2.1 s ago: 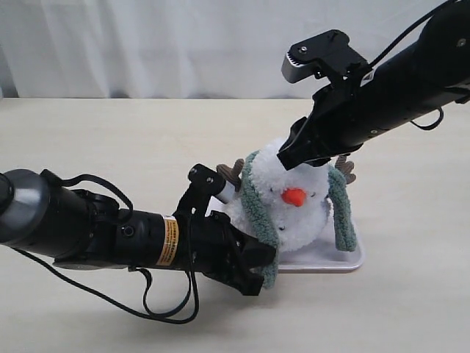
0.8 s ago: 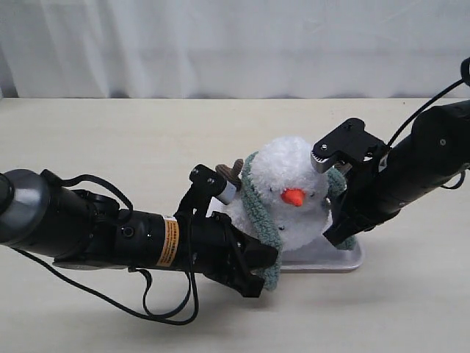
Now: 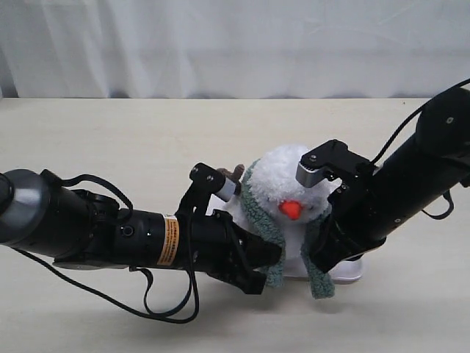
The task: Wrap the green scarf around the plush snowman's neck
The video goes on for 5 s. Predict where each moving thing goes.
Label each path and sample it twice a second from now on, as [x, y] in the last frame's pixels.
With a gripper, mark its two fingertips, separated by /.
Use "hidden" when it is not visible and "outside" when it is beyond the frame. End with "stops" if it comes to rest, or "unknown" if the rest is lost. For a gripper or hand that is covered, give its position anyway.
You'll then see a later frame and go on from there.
green scarf: [286, 227] [279, 230] [280, 232] [286, 232] [288, 232] [288, 232] [286, 232] [278, 232] [274, 232] [279, 232] [282, 232]
robot's left gripper: [280, 254]/[280, 254] [281, 257]/[282, 257] [263, 262]/[270, 268] [256, 261]/[277, 289] [249, 267]/[268, 299] [234, 293]/[250, 328] [226, 279]/[244, 312] [221, 261]/[240, 294] [218, 258]/[238, 290] [209, 244]/[230, 275] [159, 215]/[179, 227]
robot's right gripper: [312, 261]/[314, 259] [285, 251]/[287, 250] [273, 266]/[292, 249] [304, 272]/[328, 246] [309, 259]/[336, 236] [323, 257]/[353, 235] [309, 264]/[337, 250] [310, 255]/[312, 254] [290, 256]/[293, 255] [291, 270]/[319, 251] [351, 230]/[390, 215]

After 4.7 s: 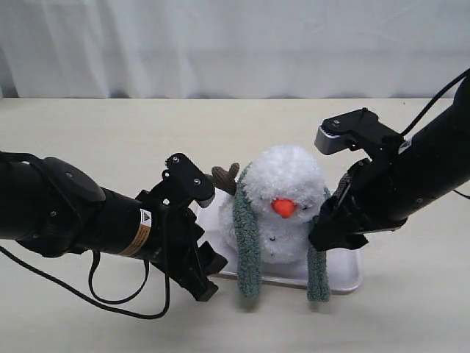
green scarf: [282, 232] [282, 232] [282, 232] [282, 232] [286, 232] [275, 234] [266, 231] [265, 221] stops
white plush snowman: [279, 204] [279, 204] [279, 204] [279, 204] [274, 204] [264, 206] [256, 202] [255, 193] stops
white rectangular tray: [275, 238] [275, 238] [275, 238] [275, 238] [272, 238] [263, 240] [256, 237] [256, 228] stops
robot's left gripper: [203, 238]/[225, 267] [172, 224]/[172, 224] [178, 230]/[178, 230] [185, 226]/[185, 226] [186, 222]/[186, 222] [186, 222]/[186, 222] [186, 222]/[186, 222] [186, 222]/[186, 222] [186, 222]/[186, 222] [183, 222]/[183, 222] [166, 206]/[166, 206]
robot's right gripper: [310, 248]/[339, 227] [393, 223]/[404, 220] [375, 250]/[396, 250] [342, 256]/[368, 259] [346, 242]/[351, 242] [338, 241]/[343, 242] [333, 238]/[337, 239] [330, 227]/[334, 228] [315, 228]/[345, 234] [333, 179]/[368, 183] [383, 106]/[386, 106]

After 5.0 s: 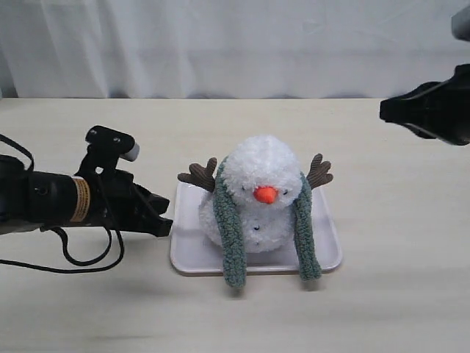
robot's left gripper: [166, 206]/[166, 206] [111, 153]/[111, 153] [33, 98]/[33, 98] outside outside outside outside outside outside outside outside
robot's right gripper: [383, 106]/[386, 106] outside outside outside outside outside stops

